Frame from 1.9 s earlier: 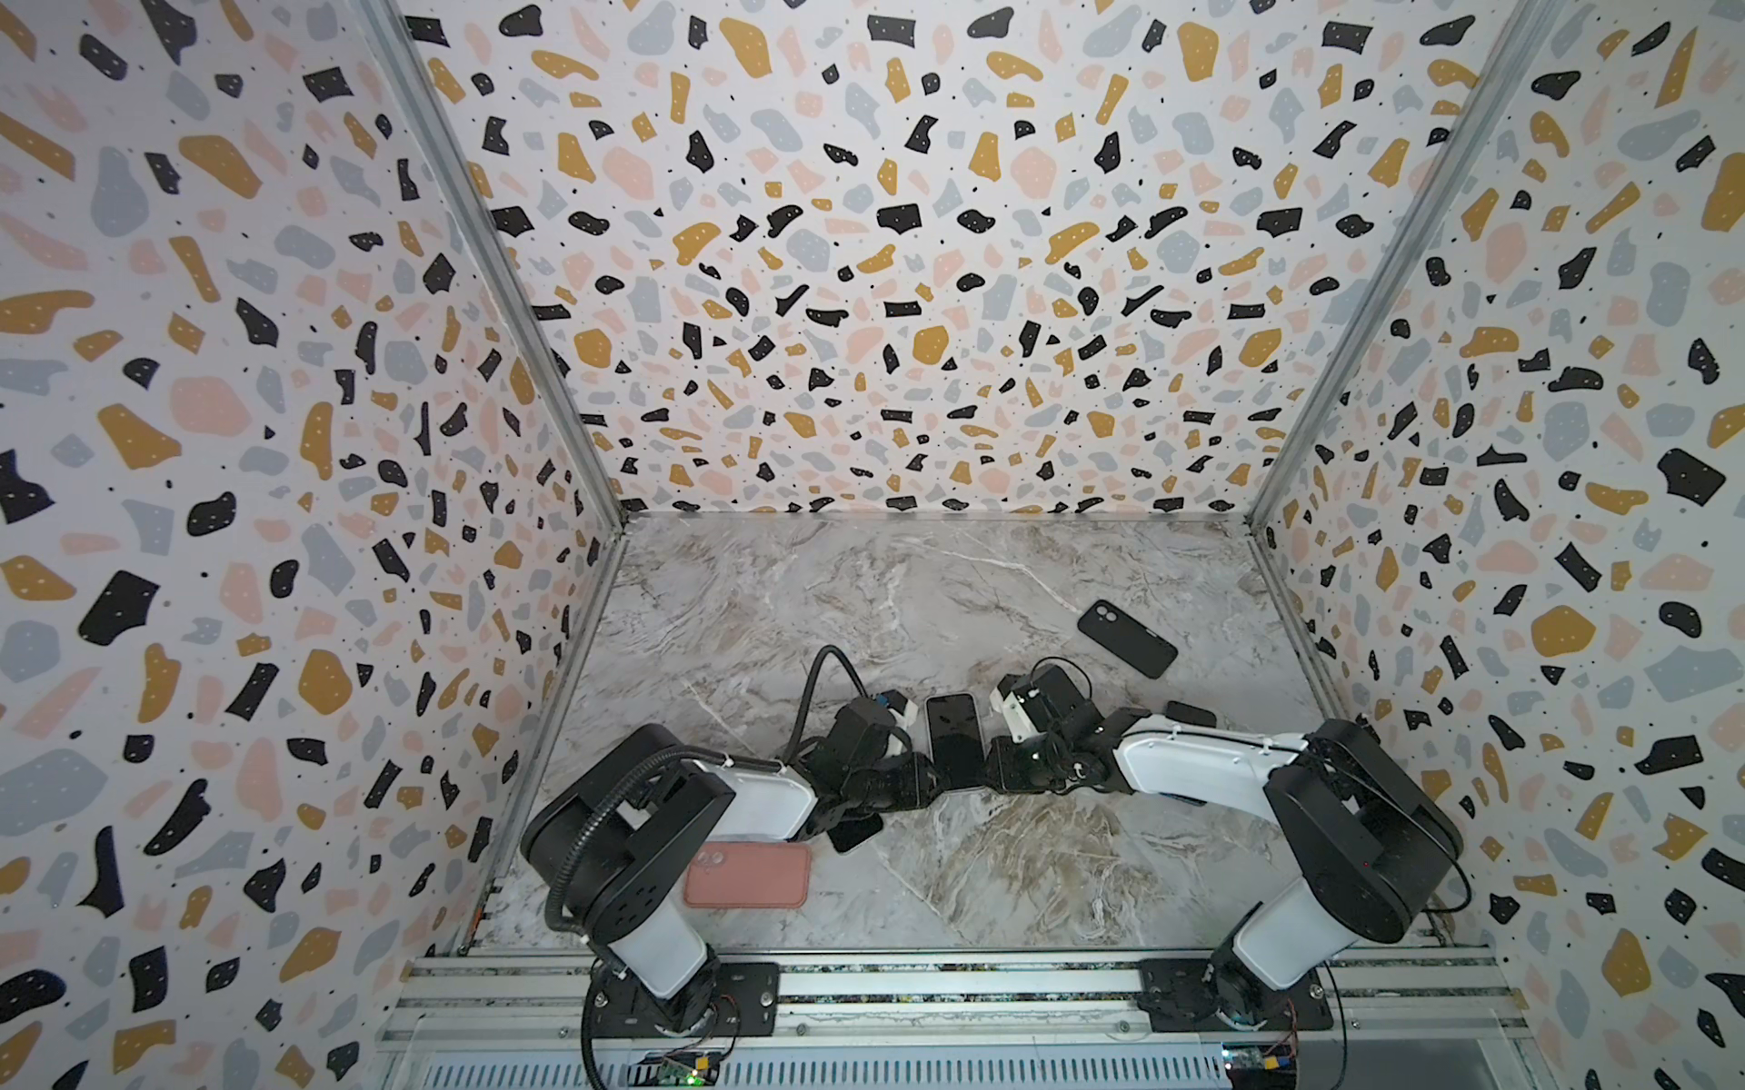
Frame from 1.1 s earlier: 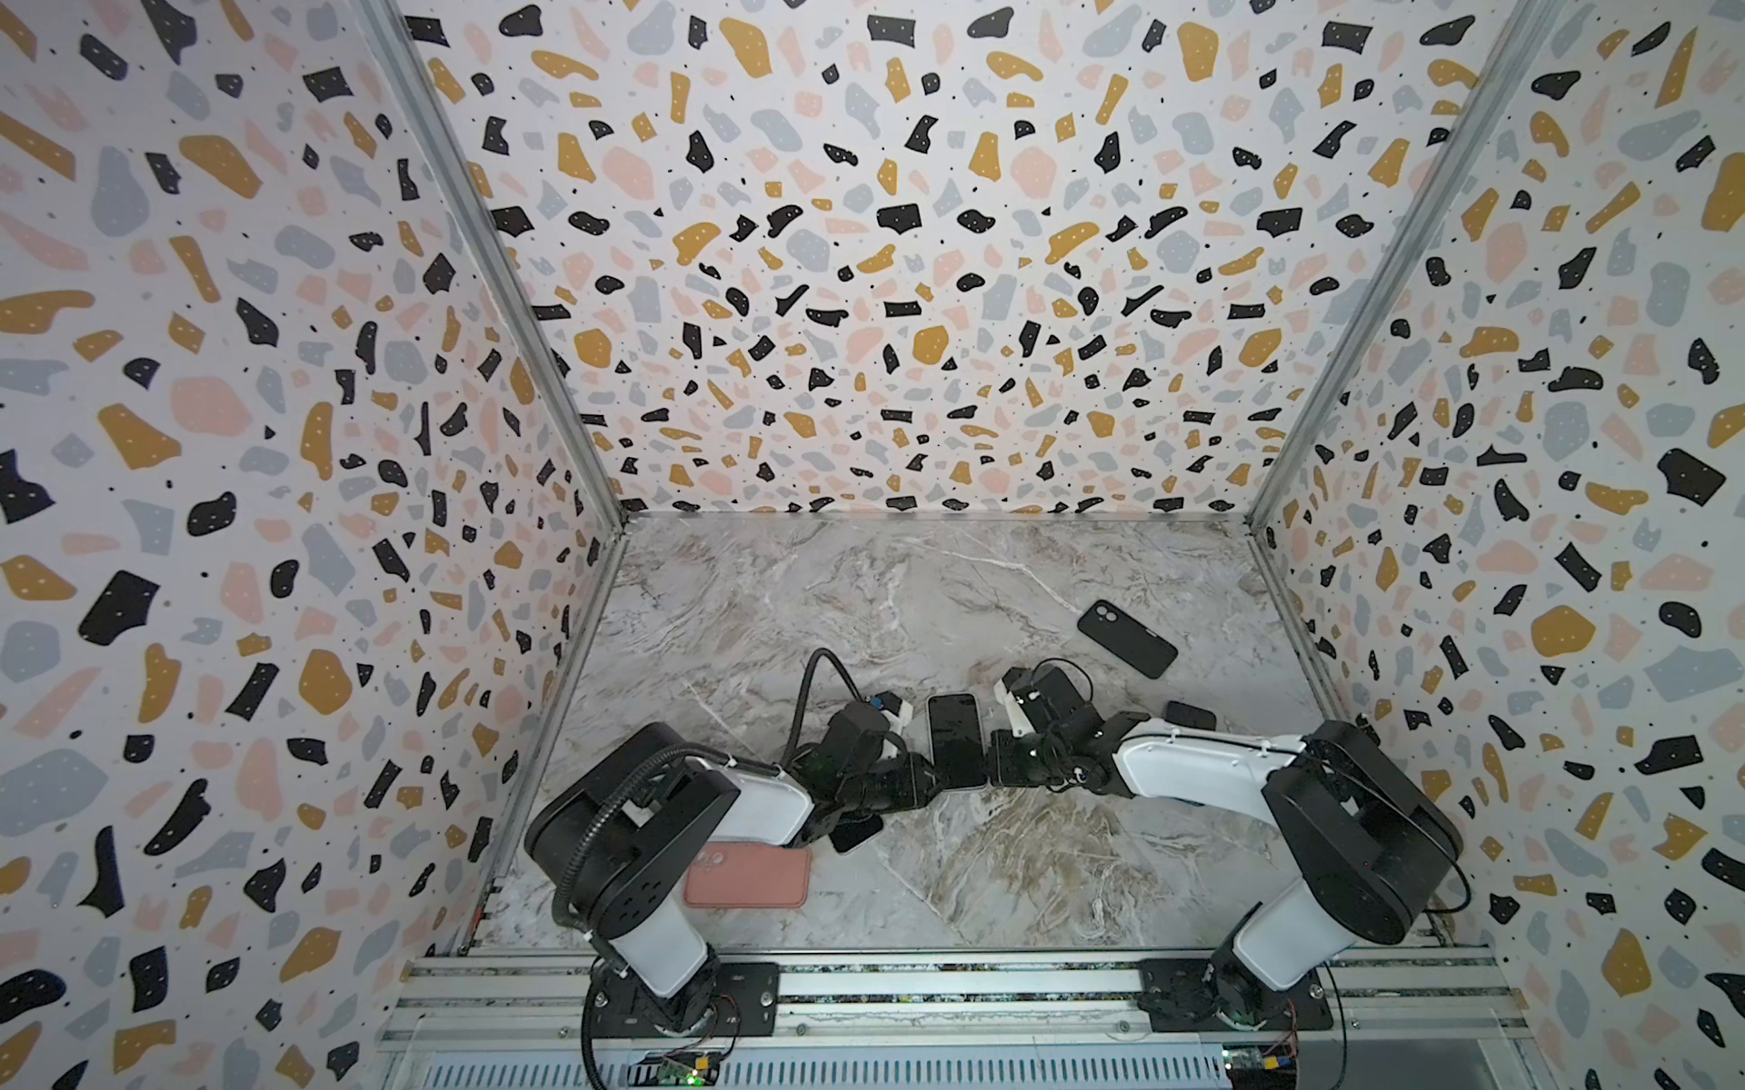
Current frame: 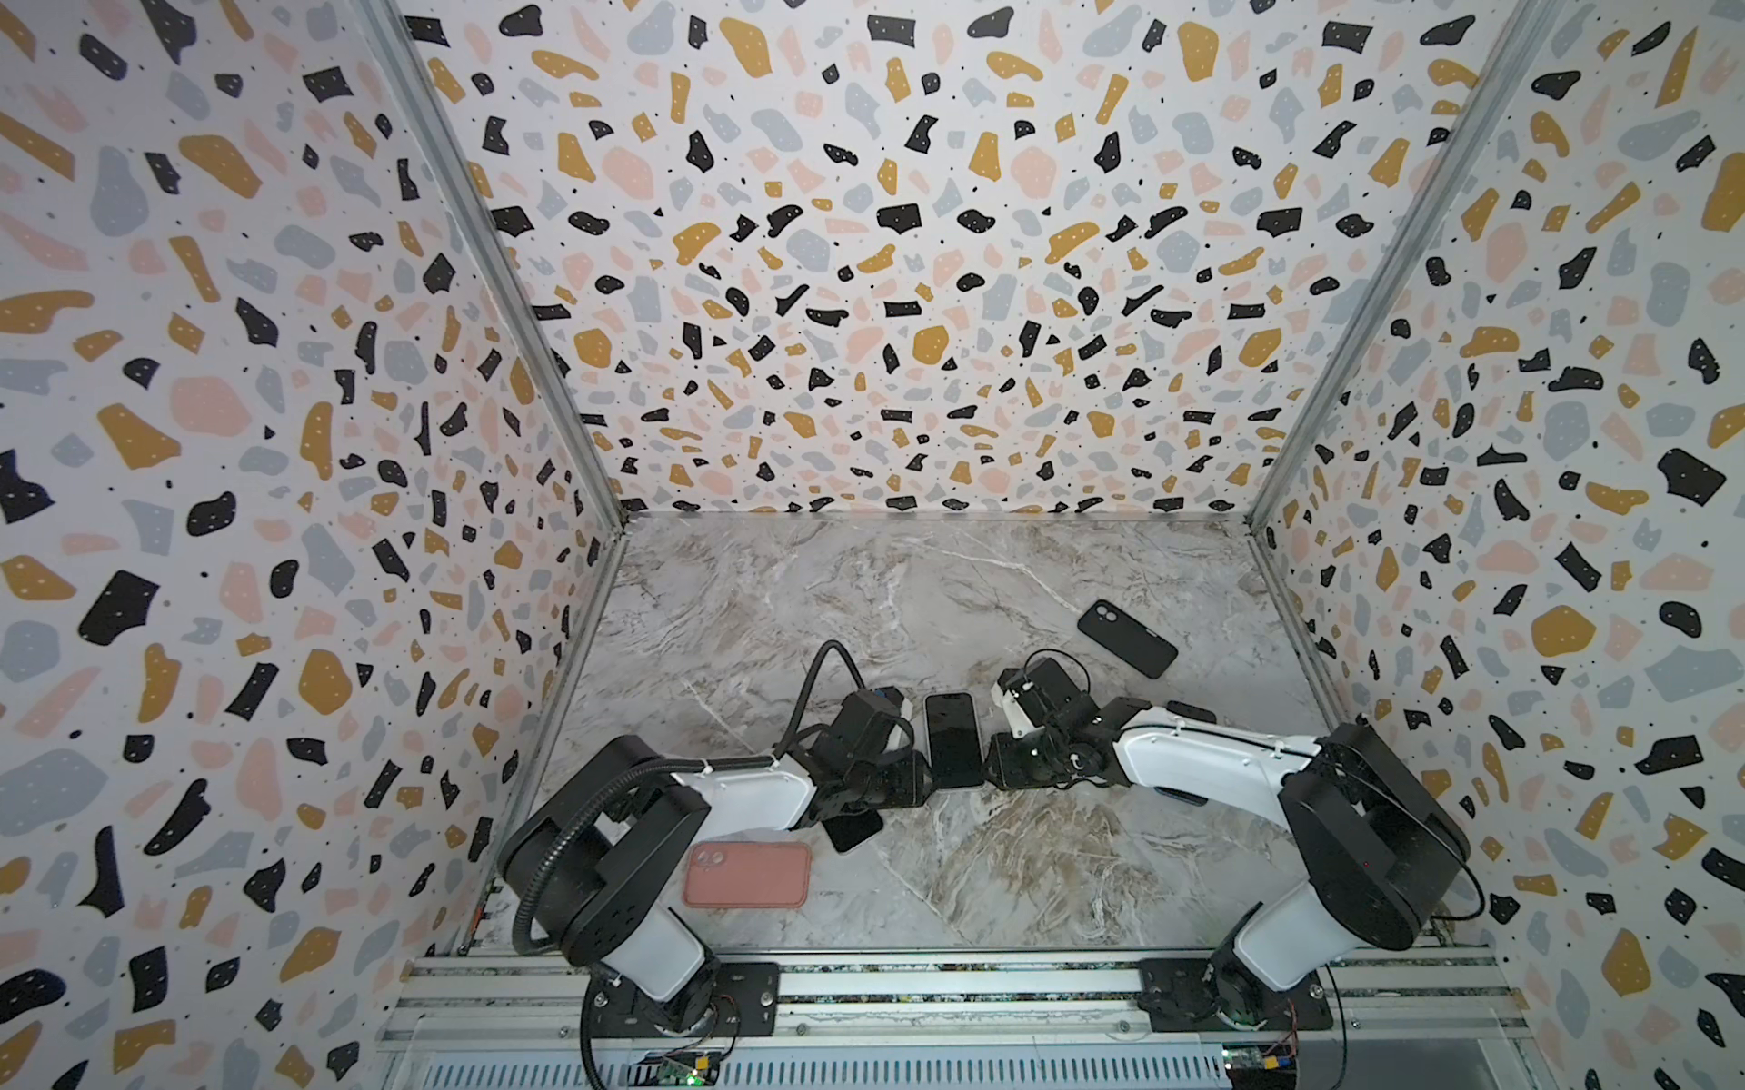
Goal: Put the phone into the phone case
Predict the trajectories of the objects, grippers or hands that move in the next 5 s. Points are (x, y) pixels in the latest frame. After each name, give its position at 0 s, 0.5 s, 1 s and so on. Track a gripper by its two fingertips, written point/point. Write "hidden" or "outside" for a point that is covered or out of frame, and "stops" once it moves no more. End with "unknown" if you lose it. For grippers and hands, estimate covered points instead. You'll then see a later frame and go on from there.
robot's left gripper: (917, 784)/(938, 783) (927, 790)/(946, 788) (932, 788)/(951, 785) (932, 788)/(947, 786) (933, 788)/(946, 786) (931, 787)/(944, 785) (933, 786)/(938, 785) (918, 755)/(944, 755) (943, 743)/(988, 745) stops
robot's right gripper: (978, 770)/(994, 770) (968, 780)/(989, 783) (963, 779)/(985, 782) (962, 780)/(981, 782) (967, 780)/(980, 781) (969, 780)/(980, 780) (970, 779)/(981, 780) (994, 735)/(1017, 735) (1028, 748)/(1072, 739) (1035, 743)/(1094, 730) (1031, 749)/(1089, 734)

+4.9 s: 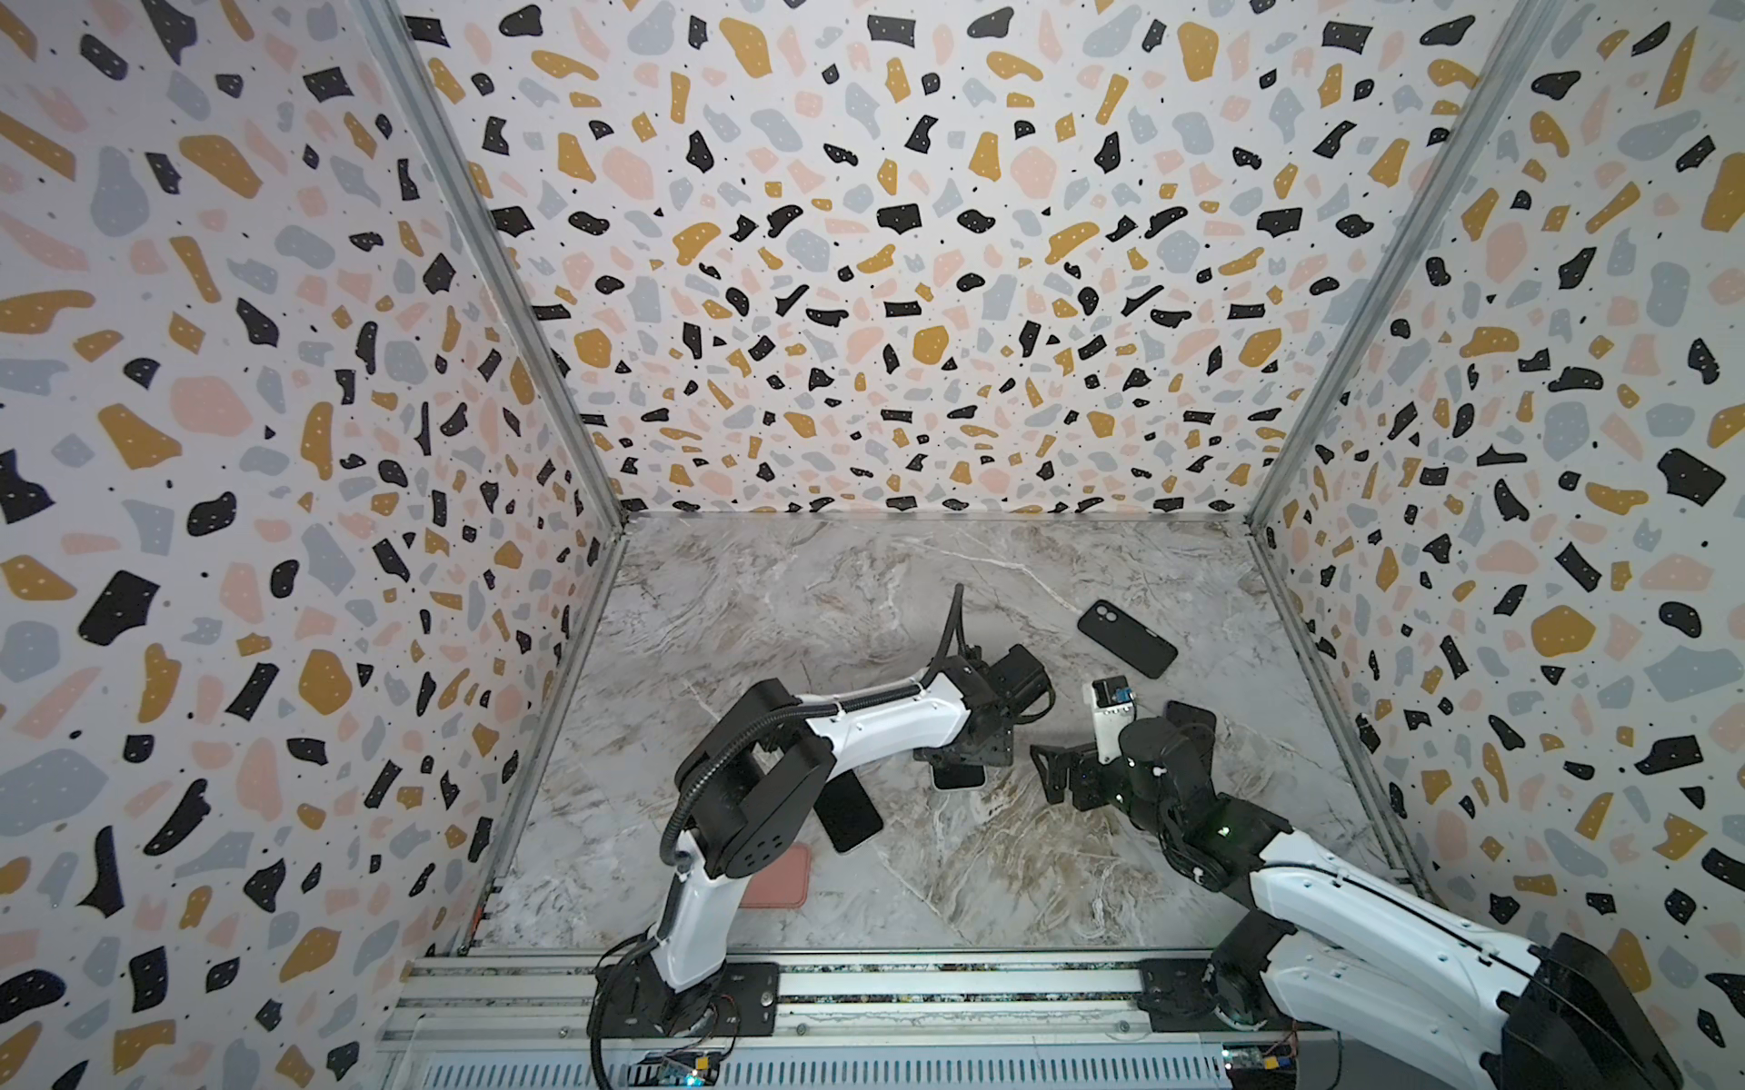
black phone in black case: (954, 738) (954, 738) (954, 738) (955, 738) (949, 730) (941, 687) (944, 625) (937, 613) (946, 599) stops
robot's left gripper: (935, 743)/(990, 747) (936, 752)/(991, 752) (932, 752)/(990, 751) (930, 761)/(985, 760) (933, 757)/(980, 757) (912, 700)/(956, 704) (924, 635)/(966, 639) (919, 625)/(960, 626) (929, 611)/(971, 605) (927, 608)/(970, 601) (892, 620)/(942, 611)
robot's right gripper: (1032, 747)/(1090, 733) (1028, 752)/(1085, 738) (1022, 753)/(1077, 738) (1021, 753)/(1074, 738) (1021, 753)/(1074, 739) (1024, 753)/(1080, 741) (1019, 764)/(1072, 753) (1016, 762)/(1068, 753) (1014, 769)/(1065, 760) (1004, 759)/(1056, 750) (991, 762)/(1036, 753)

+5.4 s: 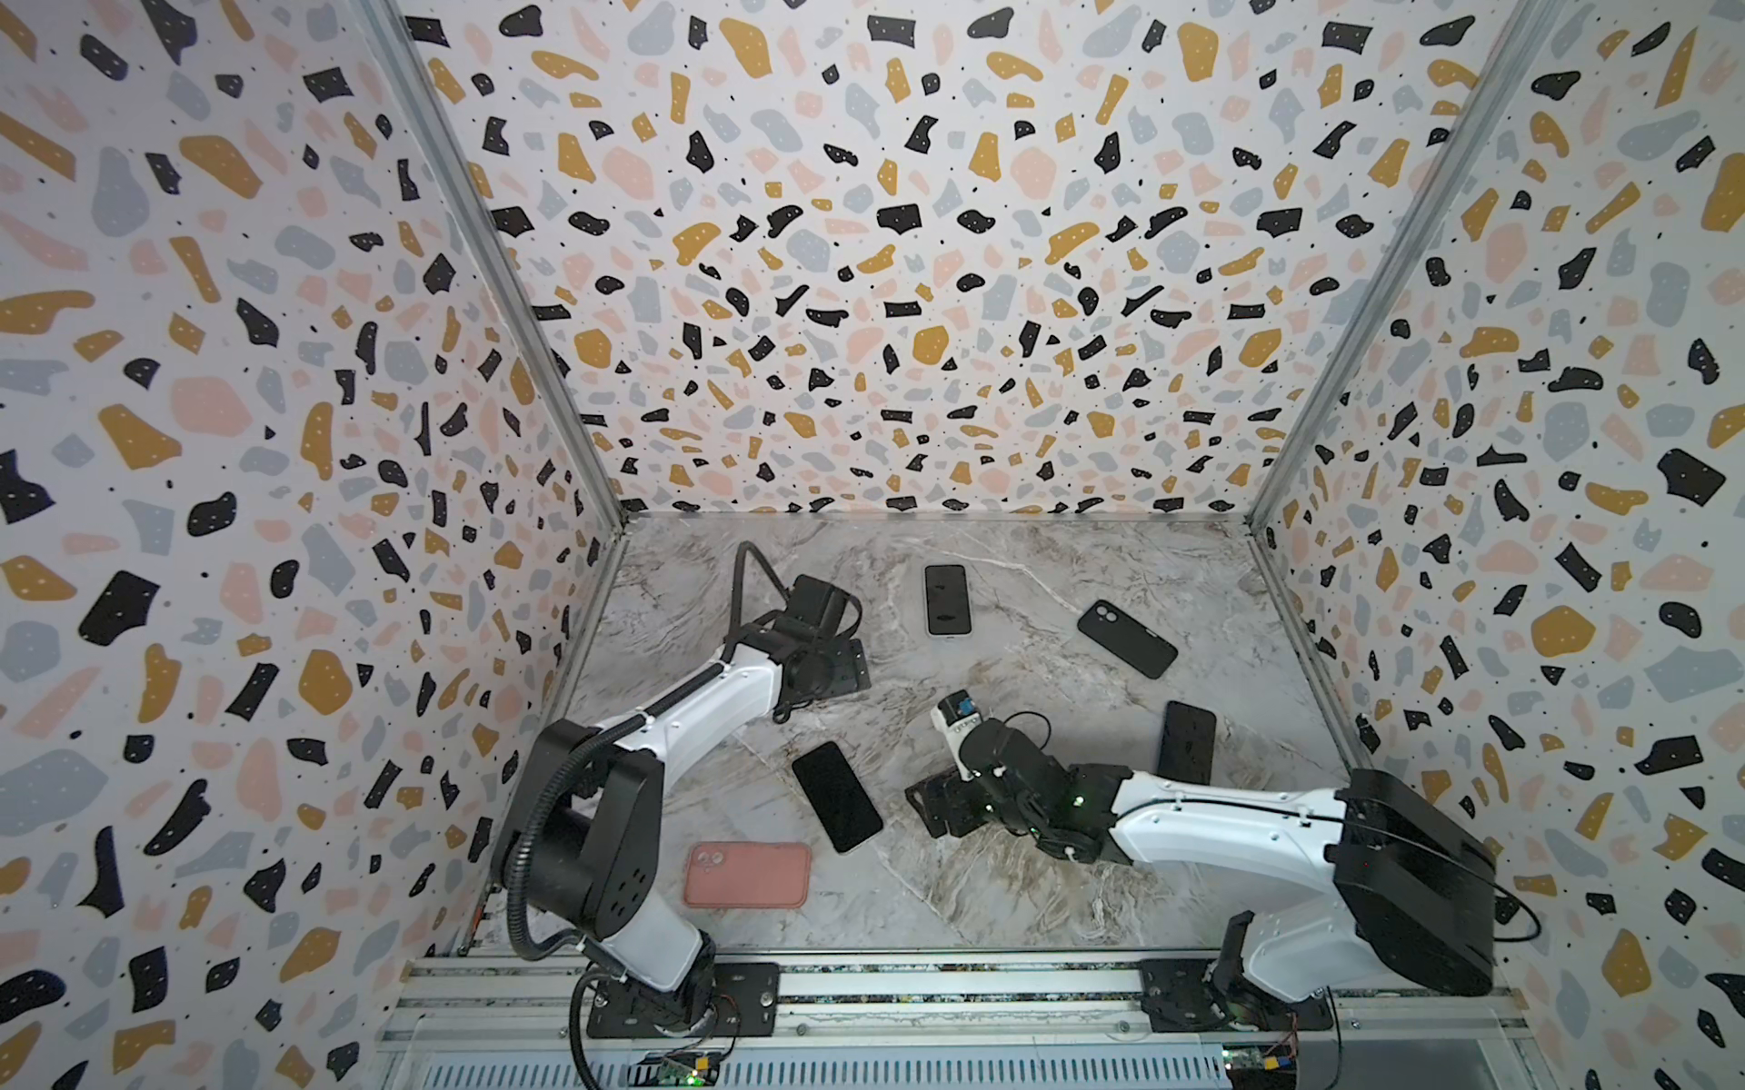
black phone: (837, 796) (836, 797) (842, 797) (860, 793) (879, 789) (889, 787) (893, 785) (900, 783) (903, 773) (903, 738) (913, 705)
robot's left gripper: (805, 680)/(860, 666) (731, 729)/(792, 710) (710, 742)/(771, 719) (707, 740)/(767, 716) (752, 748)/(801, 726) (832, 763)/(862, 745) (853, 758)/(863, 751) (859, 754)/(864, 750) (865, 748)/(867, 746) (866, 700)/(868, 698) (866, 681)/(867, 679)
robot's right gripper: (909, 791)/(955, 769) (843, 813)/(888, 779) (823, 830)/(867, 793) (818, 827)/(862, 791) (856, 817)/(896, 788) (874, 810)/(912, 784) (875, 809)/(912, 784) (879, 807)/(918, 783) (876, 787)/(920, 757) (911, 757)/(956, 743) (965, 744)/(985, 768)

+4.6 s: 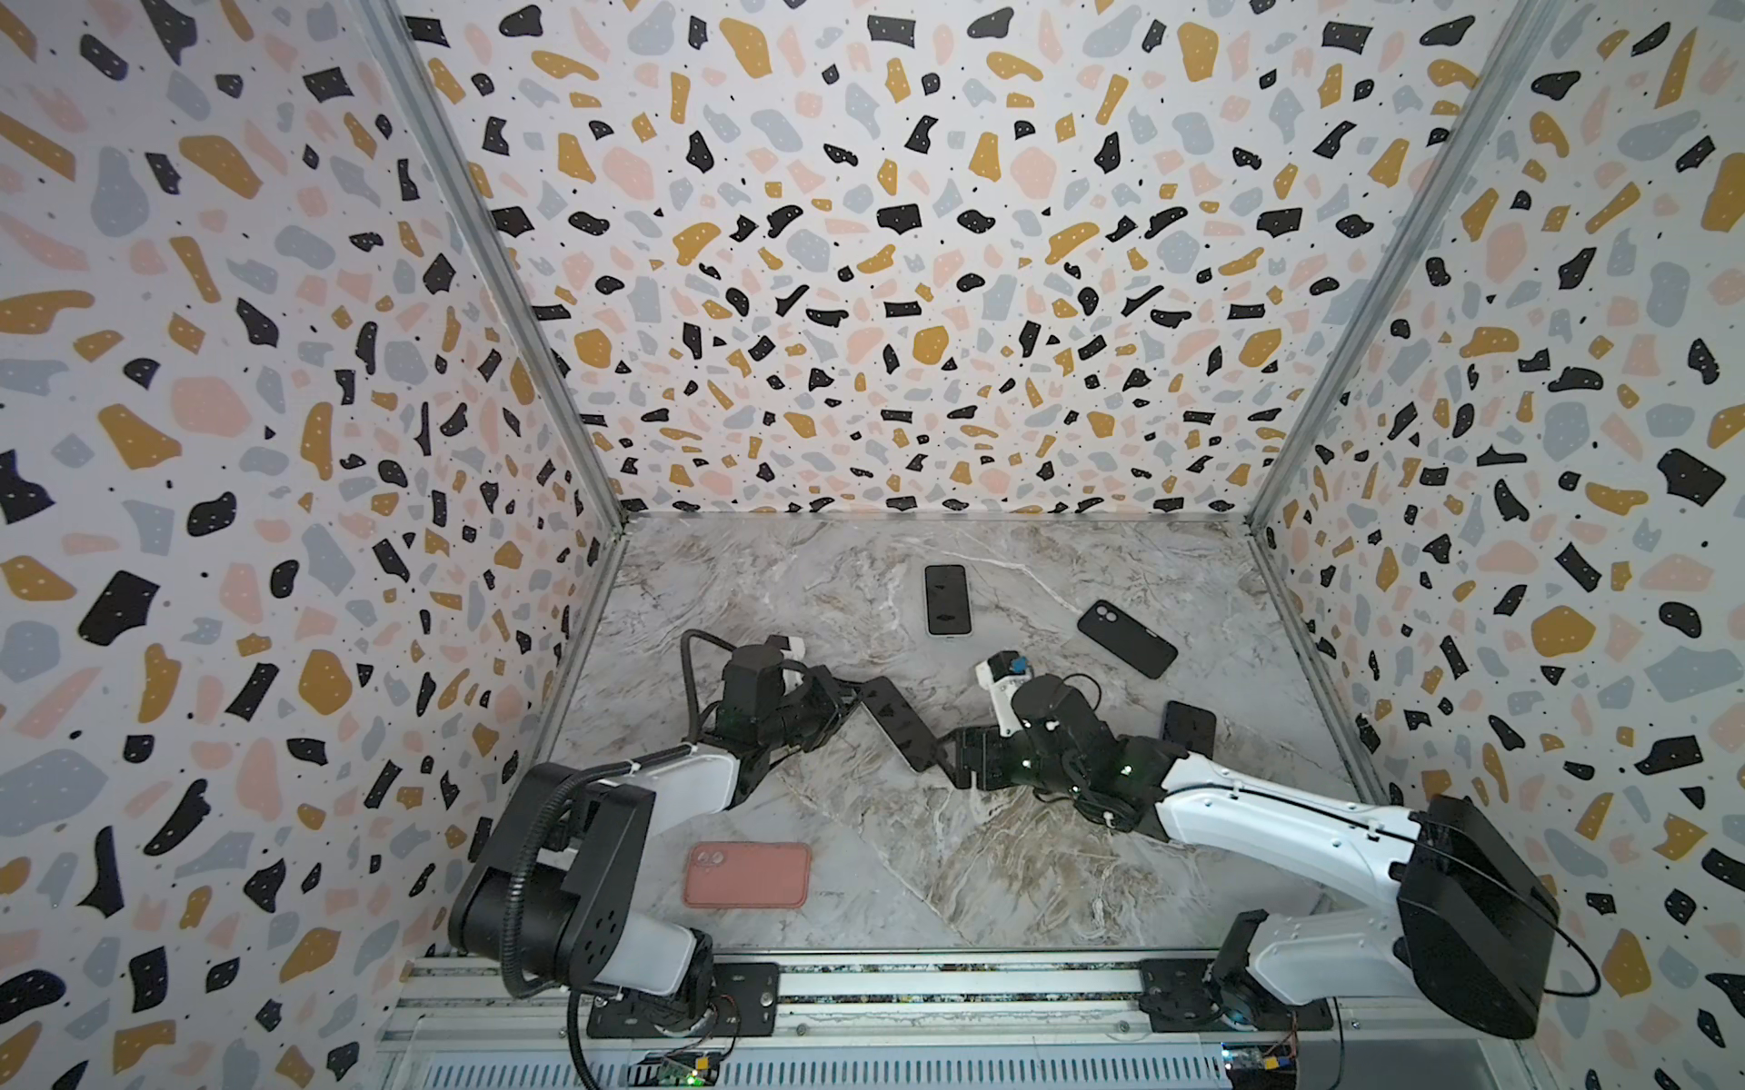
black phone: (903, 725) (916, 700) (927, 692) (927, 700) (936, 699) (935, 721) (928, 745) (930, 739) (932, 747) (941, 745) (949, 750)
pink phone case: (747, 872) (747, 872) (747, 872) (747, 872) (747, 872) (747, 872) (747, 872) (747, 872) (753, 868) (783, 858) (805, 845)
robot's left gripper: (864, 691)/(865, 689) (871, 677)/(872, 675) (885, 671)/(885, 669) (885, 679)/(886, 677) (884, 680)/(884, 678) (840, 719)/(872, 683) (733, 788)/(788, 746) (714, 848)/(770, 802) (727, 846)/(778, 800) (766, 819)/(808, 779) (810, 782)/(855, 747)
robot's right gripper: (928, 749)/(971, 743) (960, 736)/(975, 764) (969, 716)/(966, 750) (964, 715)/(959, 732) (963, 721)/(961, 725) (974, 733)/(973, 737) (966, 758)/(967, 761) (967, 752)/(968, 755) (968, 755)/(969, 758) (972, 753)/(973, 755) (983, 756)/(984, 758)

